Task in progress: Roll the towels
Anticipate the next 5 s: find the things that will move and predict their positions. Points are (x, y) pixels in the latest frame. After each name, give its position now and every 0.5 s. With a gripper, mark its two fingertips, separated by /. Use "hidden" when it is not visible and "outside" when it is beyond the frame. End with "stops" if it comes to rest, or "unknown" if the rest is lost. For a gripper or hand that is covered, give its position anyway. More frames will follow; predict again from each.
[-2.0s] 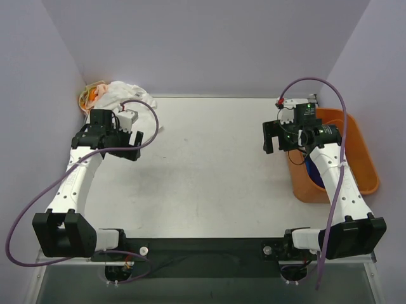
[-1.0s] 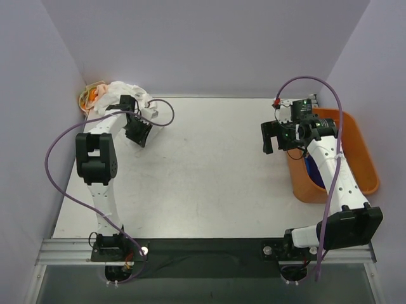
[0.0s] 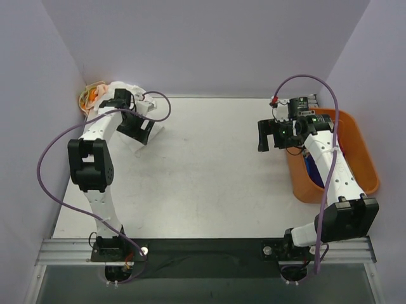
white towel: (130, 115) (130, 115) (164, 133) (196, 157) (192, 155) (184, 155) (174, 158) (170, 160) (173, 159) (170, 157) (168, 157)
robot's left gripper: (131, 135)/(147, 143) (135, 143)/(141, 145) (192, 151)/(199, 158) (145, 127)/(160, 131) (145, 150)/(156, 154) (135, 154)/(135, 154) (102, 158)/(103, 158) (120, 146)/(131, 150) (165, 147)/(174, 152) (130, 130)/(130, 130) (96, 131)/(96, 131)
robot's right gripper: (259, 149)/(280, 146) (259, 150)/(279, 147) (256, 150)/(276, 147) (239, 160)/(254, 155) (219, 196)/(229, 184) (231, 187)/(231, 187) (253, 179)/(253, 179) (248, 186)/(249, 186) (245, 181)/(246, 181) (254, 166)/(255, 166) (256, 158)/(257, 157)

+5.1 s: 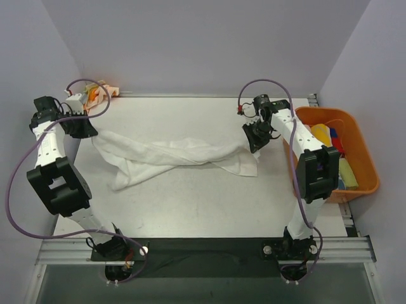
white towel: (167, 157) (164, 155) (160, 156) (161, 157) (162, 159) (162, 160) (163, 159) (166, 154) (179, 128) (172, 151) (174, 158)
robot's left gripper: (96, 133)/(96, 133) (92, 133)/(92, 133) (76, 120)/(76, 120) (91, 124)/(91, 124) (95, 127)/(95, 127) (100, 131)/(100, 131) (100, 131)/(100, 131) (99, 128)/(99, 128) (75, 93)/(75, 93) (33, 119)/(33, 119) (66, 110)/(66, 110)
robot's right gripper: (253, 152)/(253, 152) (249, 161)/(249, 161) (252, 162)/(252, 162) (245, 163)/(255, 160) (255, 177)/(262, 172) (247, 174)/(256, 174) (244, 177)/(250, 178) (256, 161)/(256, 162) (282, 118)/(283, 118) (293, 137)/(293, 137) (290, 142)/(290, 142)

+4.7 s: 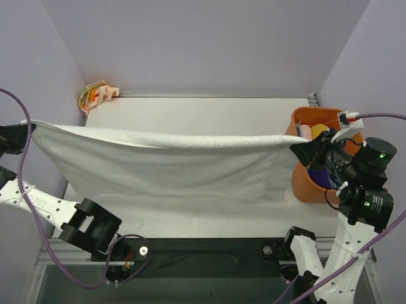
white towel: (169, 163) (177, 156) (182, 152) (181, 151) (181, 153) (181, 163) (181, 164) (181, 165) (182, 163) (186, 157) (187, 156)
robot's left gripper: (30, 124)/(30, 124) (87, 110)/(87, 110) (92, 112)/(101, 111) (97, 129)/(104, 130) (106, 170)/(109, 170) (90, 189)/(93, 190) (117, 161)/(124, 165) (120, 163)/(127, 166) (121, 164)/(127, 166) (122, 169)/(123, 169) (117, 136)/(126, 139)
robot's right gripper: (293, 145)/(294, 145) (281, 141)/(281, 141) (262, 116)/(280, 123) (255, 142)/(266, 141) (261, 172)/(264, 170) (259, 199)/(264, 195) (255, 147)/(262, 138) (258, 144)/(261, 134) (260, 139)/(261, 137) (264, 120)/(265, 118) (258, 128)/(264, 120)

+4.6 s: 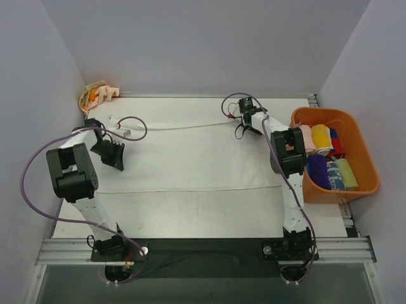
white towel: (187, 156) (188, 156) (188, 156) (188, 156) (188, 156) (188, 155) (188, 154) (186, 153) (186, 153) (185, 155) (183, 164)
robot's left gripper: (122, 169)/(123, 169) (115, 115)/(124, 119) (113, 114)/(125, 118) (107, 111)/(119, 115) (109, 117)/(116, 117) (113, 118)/(121, 118) (113, 116)/(113, 116) (105, 119)/(116, 120) (107, 161)/(109, 162) (99, 186)/(100, 186) (92, 195)/(97, 196)
robot's right gripper: (264, 128)/(267, 122) (252, 127)/(258, 120) (241, 168)/(246, 165) (241, 175)/(245, 172) (241, 176)/(246, 173) (242, 177)/(246, 174) (241, 179)/(245, 176) (238, 179)/(242, 176) (268, 184)/(269, 184) (274, 190)/(274, 190) (269, 202)/(272, 199)

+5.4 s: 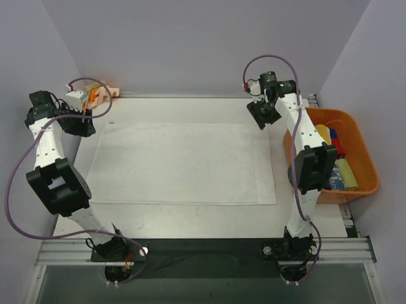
robot's left gripper: (81, 127)/(95, 131) (96, 126)/(108, 128) (97, 126)/(108, 126) (96, 124)/(108, 124) (98, 126)/(108, 125) (99, 119)/(108, 119) (107, 124)/(112, 124) (100, 126)/(101, 126) stops
robot's right gripper: (260, 129)/(268, 124) (261, 128)/(265, 126) (260, 130)/(266, 127) (261, 131)/(264, 130) (259, 133)/(259, 132) (249, 135)/(249, 135) (253, 134)/(257, 132) (252, 128)/(260, 126) (247, 119)/(256, 119) (246, 122)/(257, 120) (247, 125)/(250, 124)

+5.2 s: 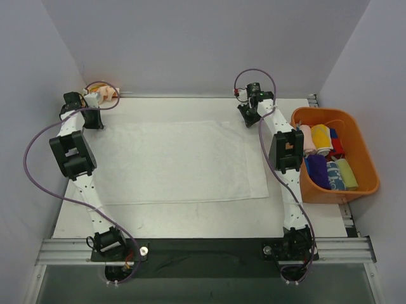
robot's left gripper: (101, 127)/(103, 127) (102, 127)/(104, 127) (103, 128)/(105, 128) (104, 128)/(105, 128) (104, 128)/(105, 128) (97, 123)/(100, 123) (100, 126)/(101, 126) (100, 121)/(101, 121) (92, 123)/(93, 123) (93, 152)/(94, 153) (87, 147)/(88, 147)
robot's right gripper: (247, 126)/(248, 125) (248, 133)/(249, 132) (250, 132)/(258, 129) (253, 127)/(263, 125) (254, 130)/(254, 130) (253, 130)/(254, 130) (253, 131)/(254, 131) (257, 115)/(258, 115) (262, 114)/(263, 114) (265, 142)/(266, 142) (269, 129)/(269, 129)

